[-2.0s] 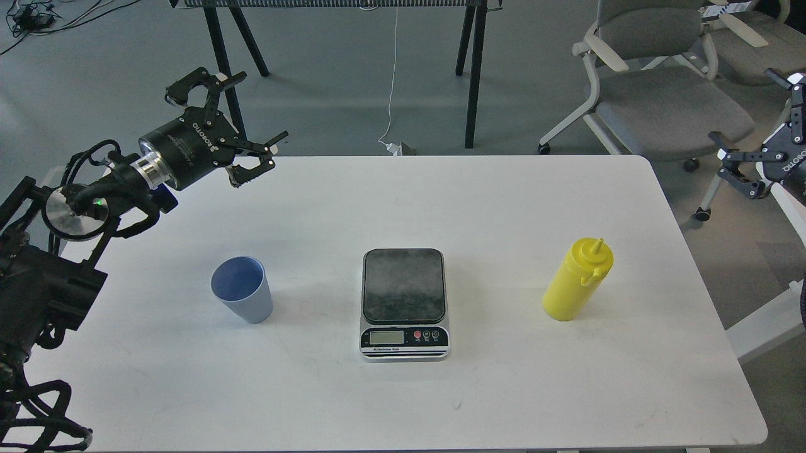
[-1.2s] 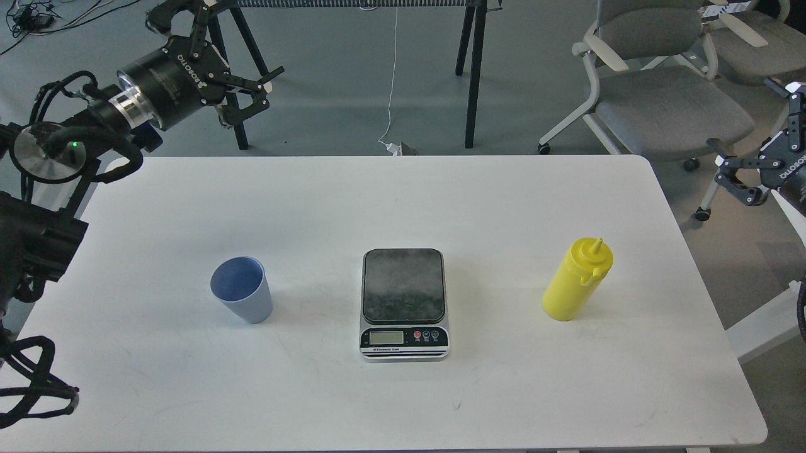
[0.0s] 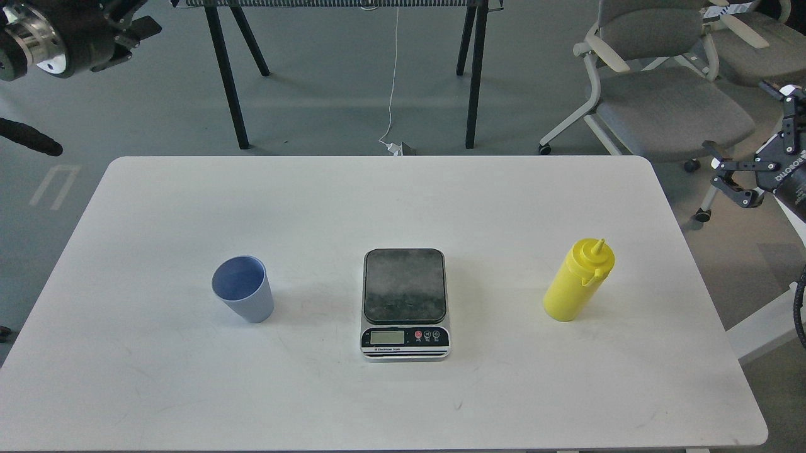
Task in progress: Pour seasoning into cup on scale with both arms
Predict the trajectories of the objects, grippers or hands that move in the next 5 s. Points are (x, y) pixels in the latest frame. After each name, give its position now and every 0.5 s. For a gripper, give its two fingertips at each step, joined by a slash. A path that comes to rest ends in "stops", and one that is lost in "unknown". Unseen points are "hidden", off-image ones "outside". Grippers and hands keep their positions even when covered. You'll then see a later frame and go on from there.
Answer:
robot's left gripper: outside/(174, 10) outside outside outside (220, 25)/(187, 32) (237, 160)/(200, 119) (255, 201)/(228, 155) (245, 246)/(223, 200) (257, 276)/(239, 230) (251, 280)/(233, 235) (255, 282)/(237, 240)
robot's right gripper: (766, 82)/(712, 137) (767, 82)/(713, 137) (765, 85)/(712, 140) (764, 90)/(711, 145) (762, 98)/(710, 152) (760, 107)/(710, 160) (759, 110)/(709, 163) (752, 113)/(703, 165) (752, 118)/(704, 170) (751, 122)/(703, 174) (755, 128)/(707, 179)

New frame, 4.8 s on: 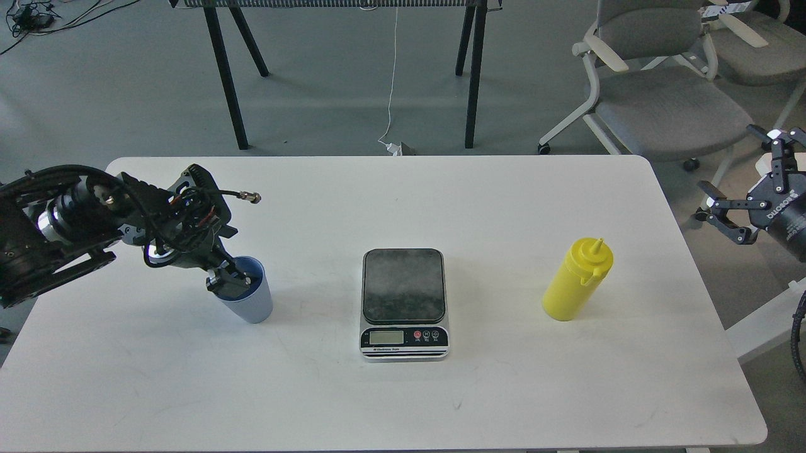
blue plastic cup: (243, 289) (243, 289) (244, 289) (247, 259) (317, 251) (417, 256) (407, 265) (402, 268) (404, 263) stops
robot's left gripper: (255, 283)/(237, 240) (249, 288)/(235, 253) (244, 277)/(242, 274) (243, 267)/(242, 264) (351, 210)/(350, 206) (422, 247)/(421, 243) (415, 258)/(414, 253) (403, 259)/(402, 251) (413, 271)/(408, 232) (424, 245)/(409, 198) (465, 140)/(424, 124)
robot's right gripper: (755, 127)/(707, 178) (755, 129)/(707, 180) (754, 131)/(706, 182) (753, 135)/(706, 185) (752, 134)/(705, 185) (752, 142)/(705, 192) (746, 145)/(700, 195) (748, 149)/(702, 198) (751, 152)/(704, 200) (753, 149)/(705, 198) (805, 35)/(729, 90)

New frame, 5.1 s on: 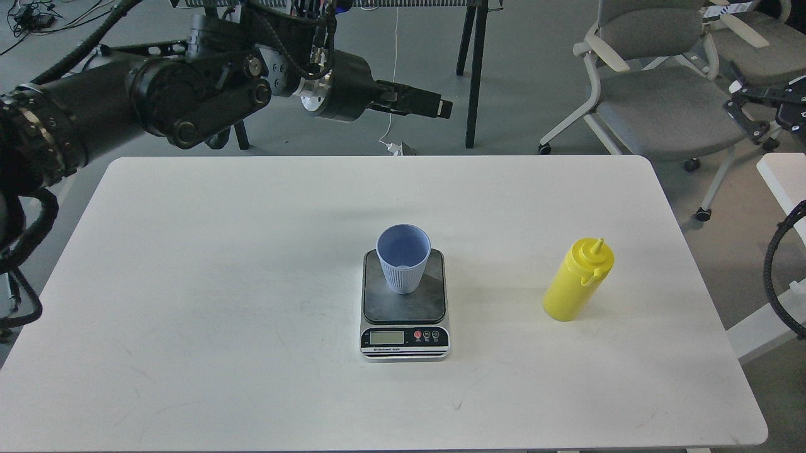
yellow squeeze bottle: (578, 278) (578, 278) (578, 278) (578, 278) (578, 278) (578, 278) (575, 277) (569, 272) (570, 272) (572, 270) (611, 219)
robot's left gripper: (446, 115)/(404, 106) (406, 137)/(367, 134) (389, 169)/(352, 168) (386, 183)/(349, 182) (384, 196)/(348, 195) (381, 205)/(345, 204) (376, 212)/(340, 212) (374, 217)/(338, 216) (371, 226)/(335, 225) (371, 228)/(335, 227) (369, 236)/(334, 236)
robot's right gripper: outside/(742, 55) outside/(789, 42) (772, 206)/(713, 201) (733, 293)/(674, 295) (666, 297)/(611, 305) (628, 300)/(577, 309) (595, 289)/(546, 300) (589, 275)/(540, 286) (604, 259)/(554, 268) (576, 238)/(575, 239) (609, 200)/(609, 200)

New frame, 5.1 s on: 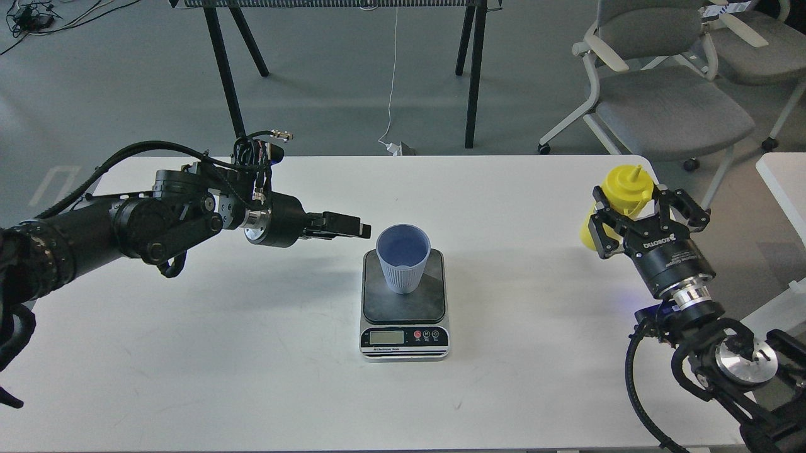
yellow squeeze bottle: (618, 209) (609, 43) (487, 65) (460, 95) (441, 112) (436, 119) (462, 67) (550, 16) (601, 152) (602, 236) (579, 258)
robot's left gripper: (369, 235)/(334, 235) (366, 231)/(331, 232) (348, 229)/(313, 231) (335, 235)/(300, 238) (335, 242)/(300, 245) (336, 252)/(302, 255) (336, 256)/(302, 259) (336, 259)/(301, 263) (334, 263)/(300, 266) (347, 271)/(313, 274) (346, 273)/(312, 276)
robot's right gripper: (623, 171)/(622, 171) (569, 23)/(569, 24) (445, 94)/(445, 95) (430, 133)/(431, 133) (416, 148)/(416, 148) (415, 160)/(415, 160) (428, 88)/(428, 89) outside (648, 120)/(647, 120) (606, 205)/(606, 205) (582, 226)/(576, 228)

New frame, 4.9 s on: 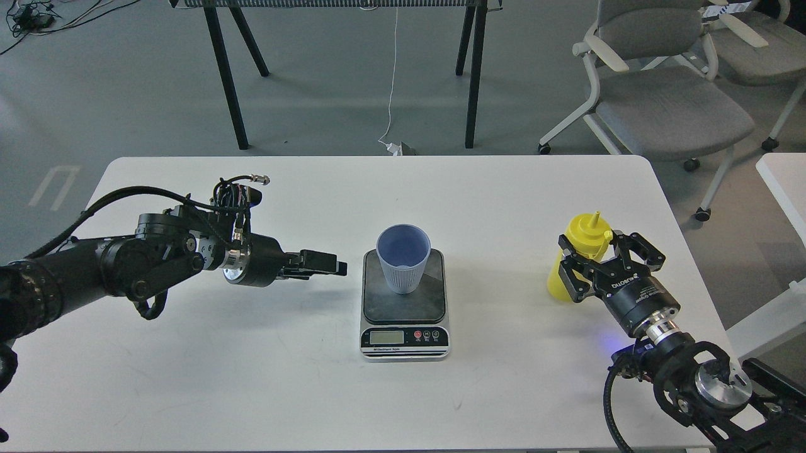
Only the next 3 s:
robot's left gripper: (346, 273)/(311, 276) (344, 273)/(310, 276) (341, 275)/(307, 278) (338, 282)/(304, 286) (335, 272)/(301, 277) (298, 187)/(265, 199) (264, 63)/(249, 101)
robot's right gripper: (583, 225)/(578, 227) (607, 224)/(558, 243) (610, 234)/(561, 253) (640, 273)/(590, 292) (780, 241)/(712, 267) (782, 68)/(706, 111) (711, 64)/(648, 104)

